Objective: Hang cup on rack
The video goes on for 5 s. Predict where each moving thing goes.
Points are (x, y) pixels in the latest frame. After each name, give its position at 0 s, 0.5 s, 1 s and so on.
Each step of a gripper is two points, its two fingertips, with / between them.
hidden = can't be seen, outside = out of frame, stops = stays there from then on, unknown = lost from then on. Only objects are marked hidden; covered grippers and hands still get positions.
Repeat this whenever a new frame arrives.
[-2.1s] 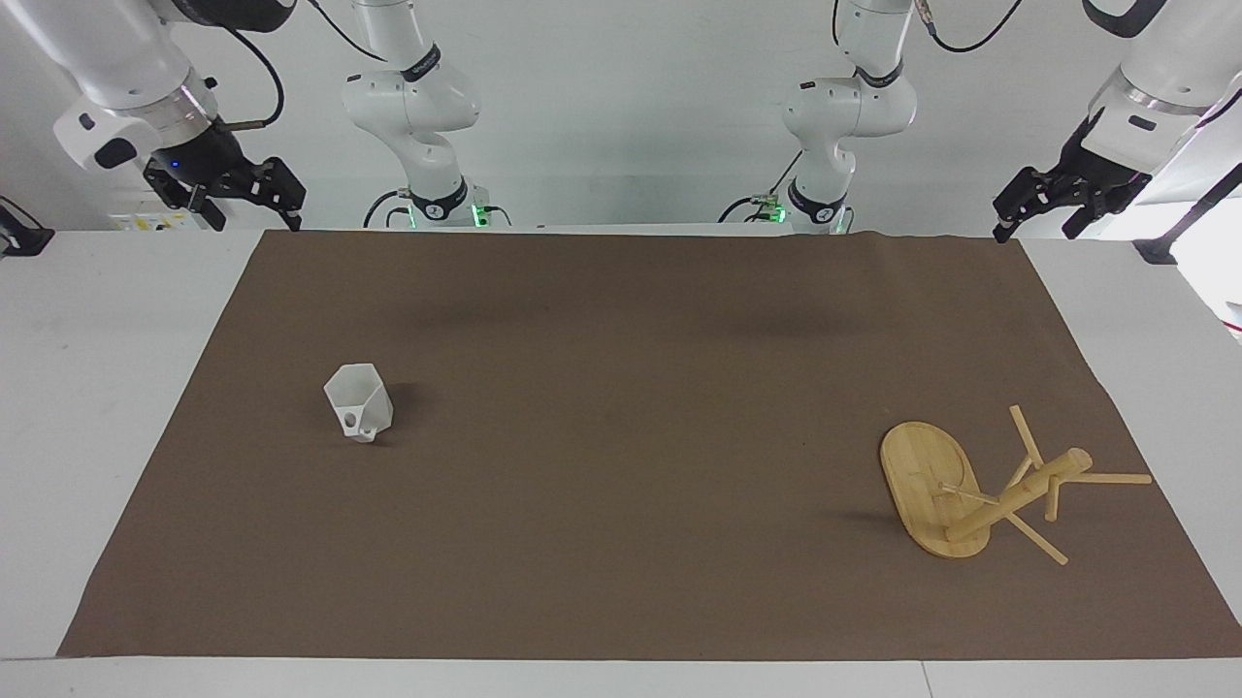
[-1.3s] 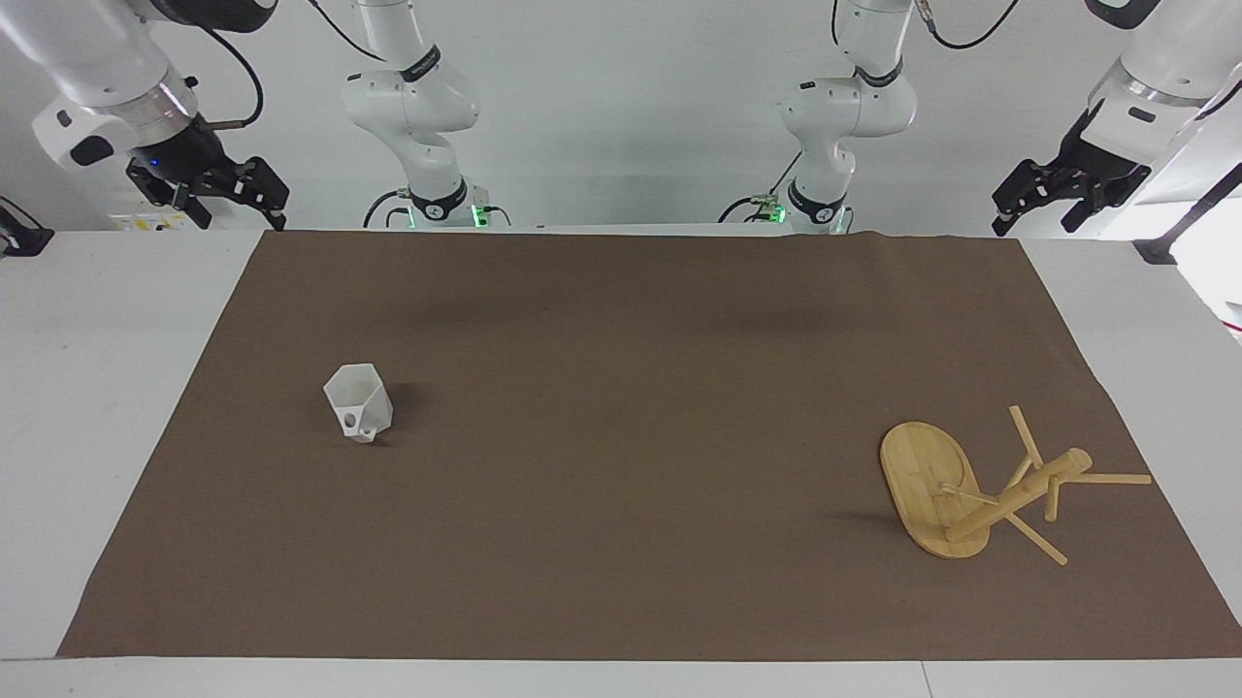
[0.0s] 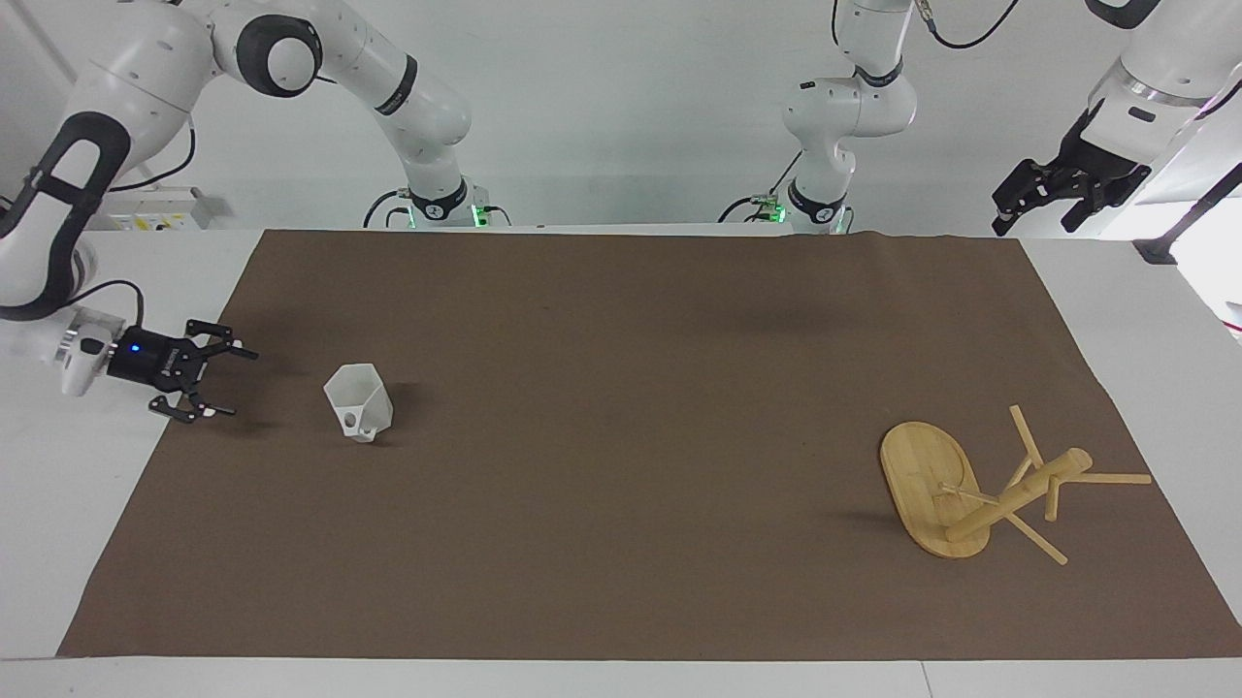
white faceted cup: (359, 401) (359, 401) (359, 399) (362, 399) (395, 394) (501, 392) (647, 384) (730, 364) (735, 373) (746, 369) (749, 368)
robot's left gripper: (1003, 230)/(1067, 225) (1003, 230)/(1067, 225) (1003, 230)/(1067, 225) (1003, 230)/(1067, 225) (1003, 230)/(1067, 225) (1002, 230)/(1067, 225) (999, 227)/(1063, 223) (1001, 222)/(1066, 218) (1002, 222)/(1067, 218) (1001, 221)/(1065, 217) (921, 249)/(985, 244)
robot's right gripper: (230, 410)/(252, 358) (341, 431)/(349, 384) (360, 425)/(368, 378) (372, 424)/(379, 378) (403, 420)/(405, 381) (502, 405)/(499, 360) (683, 411)/(682, 366) (746, 389)/(745, 348) (750, 398)/(753, 354) stops

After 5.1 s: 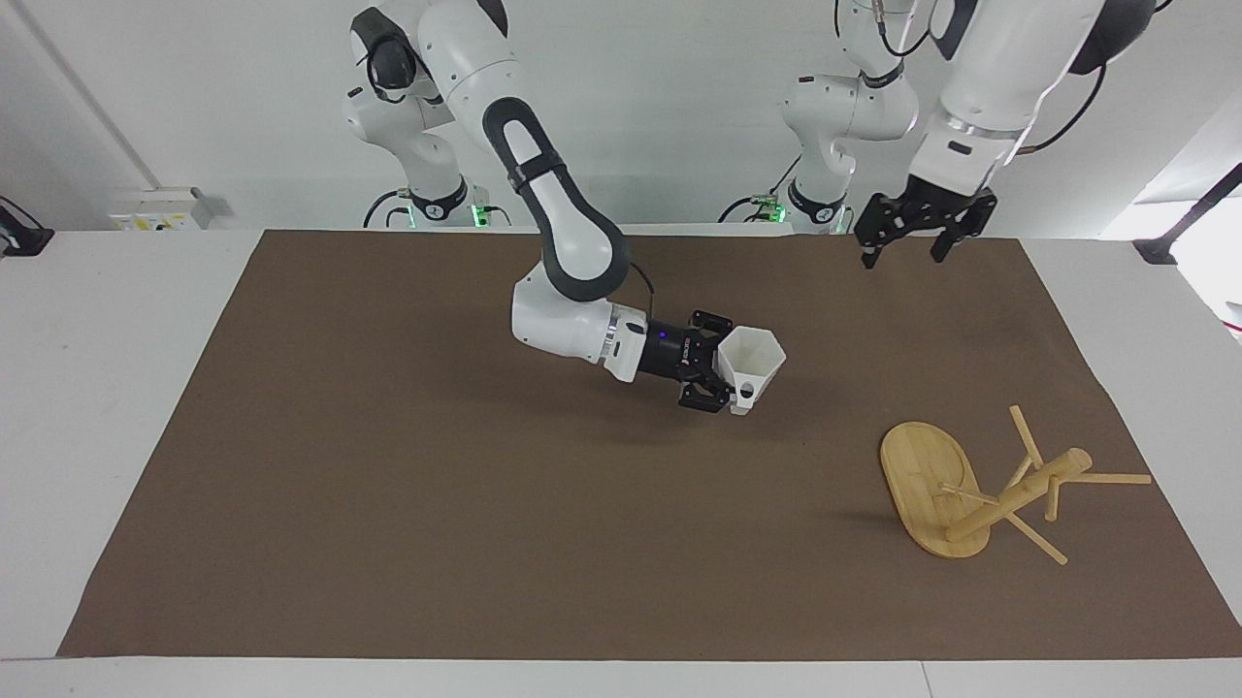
white faceted cup: (749, 368) (749, 368) (749, 368) (749, 368) (748, 369) (751, 372) (789, 385) (858, 414) (878, 425) (897, 436) (914, 464)
robot's left gripper: (875, 262)/(938, 256) (787, 319)/(849, 312) (770, 357)/(830, 349) (765, 363)/(801, 359) (773, 362)/(777, 362) (775, 363)/(778, 362) (812, 366)/(815, 365) (881, 398)/(883, 397) (893, 399)/(895, 399) (910, 412)/(911, 412) (925, 441)/(926, 440)
robot's right gripper: (757, 395)/(760, 352) (757, 395)/(760, 352) (758, 395)/(760, 352) (758, 395)/(761, 352) (756, 397)/(759, 353) (754, 399)/(757, 345) (679, 420)/(675, 365) (509, 427)/(505, 372) (388, 373)/(405, 313) (331, 336)/(388, 296) (318, 268)/(385, 266)

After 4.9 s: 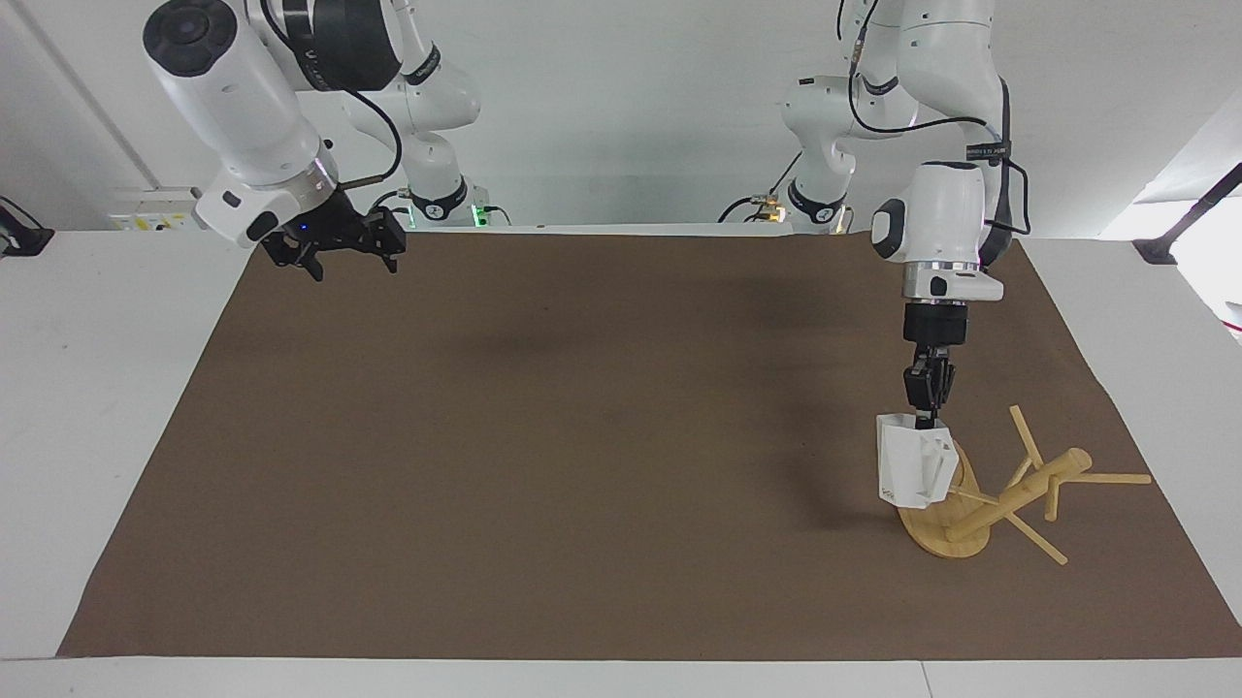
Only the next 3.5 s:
white faceted cup: (914, 461) (912, 475) (937, 487) (939, 498) (946, 503) stops
robot's left gripper: (927, 437)/(928, 436) (925, 451)/(926, 451) (947, 460)/(948, 460) (950, 463)/(956, 457) (937, 437)/(951, 422) (927, 318)/(962, 297) (963, 254)/(1020, 244) (968, 271)/(1031, 265)
robot's right gripper: (325, 276)/(393, 267) (312, 260)/(376, 267) (308, 259)/(371, 267) (302, 260)/(367, 269) (287, 260)/(350, 271) stops

